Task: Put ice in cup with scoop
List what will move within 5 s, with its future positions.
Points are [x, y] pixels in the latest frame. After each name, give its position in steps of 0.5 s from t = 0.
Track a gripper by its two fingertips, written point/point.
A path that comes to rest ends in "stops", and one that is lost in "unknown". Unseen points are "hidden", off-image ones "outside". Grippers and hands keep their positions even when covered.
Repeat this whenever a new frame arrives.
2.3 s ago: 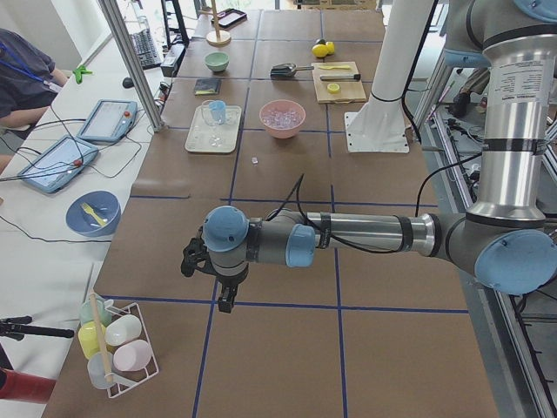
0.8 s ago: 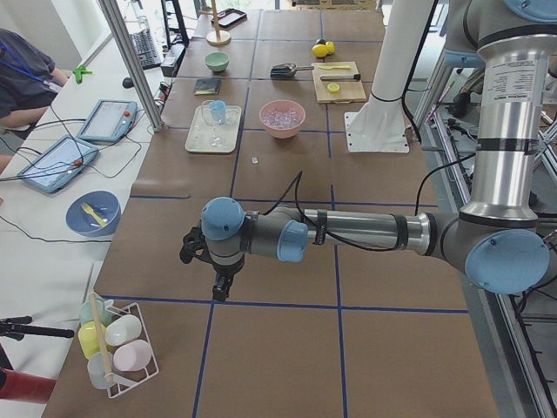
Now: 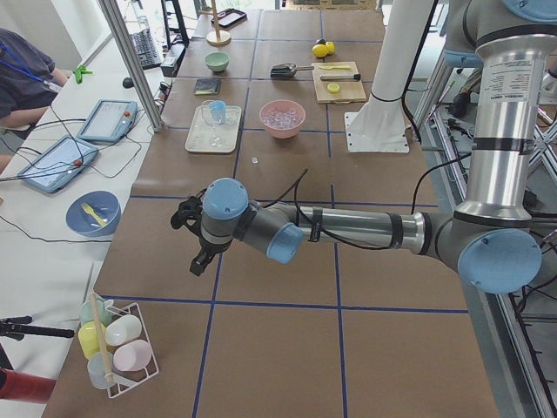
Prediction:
robot's left gripper: [196, 264]/[217, 240] [182, 236]/[205, 218] [198, 208]/[222, 196] [232, 176]/[255, 171] [251, 160]/[272, 159] [258, 150]/[278, 152] [265, 144]/[285, 145] [273, 140]/[292, 140] stops
robot's right gripper: [284, 11]/[281, 5] [277, 21]/[275, 14] [276, 28]/[273, 21] [277, 38]/[274, 31] [277, 46]/[274, 38] [276, 47]/[274, 39] [276, 47]/[274, 39] [277, 49]/[276, 42] [286, 61]/[288, 53] [300, 70]/[302, 61] [307, 75]/[308, 66]

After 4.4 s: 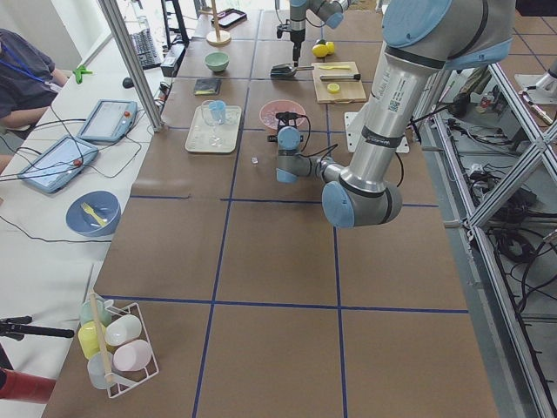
metal scoop: [286, 71] [286, 71] [286, 70] [286, 70] [286, 70] [285, 70] [284, 71] [287, 75] [290, 78] [292, 82] [292, 85]
robot's right gripper: [298, 69]/[300, 60] [306, 74]/[307, 66] [308, 76]/[309, 69] [309, 74]/[309, 72] [309, 75]/[309, 73] [306, 75]/[305, 73] [307, 72]/[305, 70] [308, 71]/[305, 70] [308, 73]/[306, 71] [313, 69]/[310, 67] [314, 69]/[310, 67]

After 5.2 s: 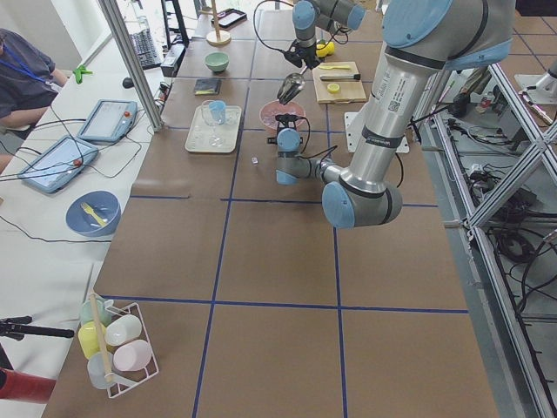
metal scoop: [292, 86] [293, 89] [294, 93] [294, 96] [292, 101] [290, 104] [288, 107] [287, 109] [285, 110] [282, 106] [276, 98]
robot's right gripper: [313, 70]/[310, 68] [312, 76]/[309, 74] [313, 76]/[310, 73] [314, 78]/[311, 76] [311, 85]/[308, 82] [308, 91]/[304, 89] [305, 97]/[301, 94] [303, 100]/[299, 98] [301, 103]/[298, 100] [302, 100]/[299, 98] [299, 94]/[296, 92]

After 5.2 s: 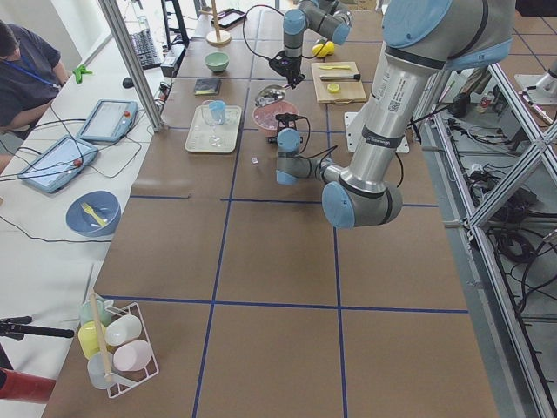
metal scoop: [273, 94] [258, 90] [242, 86] [235, 82] [236, 78] [236, 75] [236, 75] [235, 75] [235, 74] [234, 74] [230, 66]
robot's right gripper: [294, 90]/[291, 88] [279, 79]/[277, 77] [262, 79]/[260, 76] [256, 72]/[253, 69] [257, 64]/[254, 61] [259, 58]/[256, 55] [259, 57]/[256, 55] [259, 57]/[256, 55] [259, 57]/[256, 55] [259, 57]/[256, 54] [255, 50]/[252, 48]

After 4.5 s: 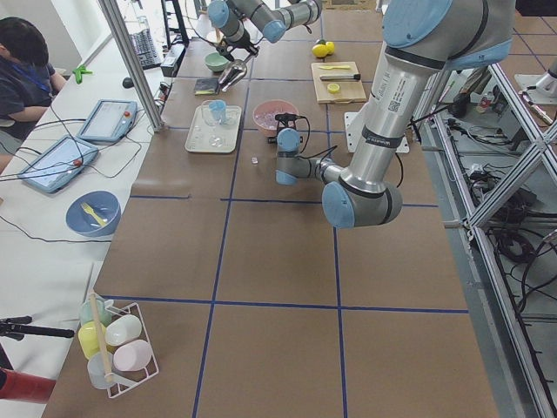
metal scoop: [234, 74] [230, 65] [226, 57] [238, 45] [252, 47] [266, 51] [279, 55] [283, 61] [286, 67] stops
robot's left gripper: [274, 140]/[293, 140] [272, 140]/[291, 140] [264, 141]/[283, 141] stops
robot's right gripper: [259, 56]/[255, 54] [254, 50]/[252, 47] [254, 46]/[252, 43] [271, 42]/[270, 40] [287, 39]/[287, 36] [295, 53]/[295, 50] [306, 61]/[306, 58] [309, 69]/[309, 67] [310, 73]/[310, 70] stops

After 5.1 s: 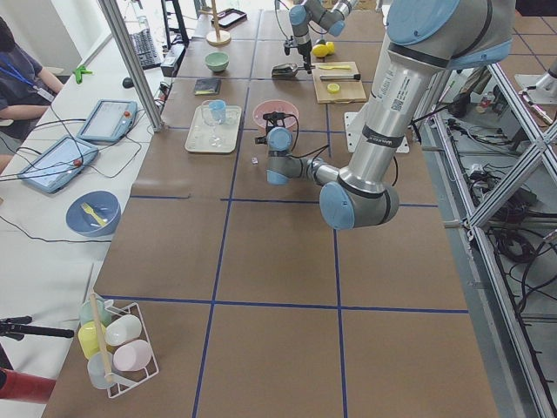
robot's left gripper: [262, 140]/[281, 139] [262, 140]/[281, 139] [260, 140]/[280, 139] [254, 140]/[274, 139] [244, 146]/[264, 144] [222, 162]/[244, 156] [192, 194]/[214, 181] [173, 241]/[193, 220] [183, 283]/[195, 255] [213, 309]/[219, 277] [216, 303]/[222, 271]
robot's right gripper: [311, 76]/[311, 71] [307, 78]/[307, 68] [288, 65]/[288, 56] [277, 38]/[274, 29] [287, 16]/[282, 8] [295, 12]/[292, 5] stops

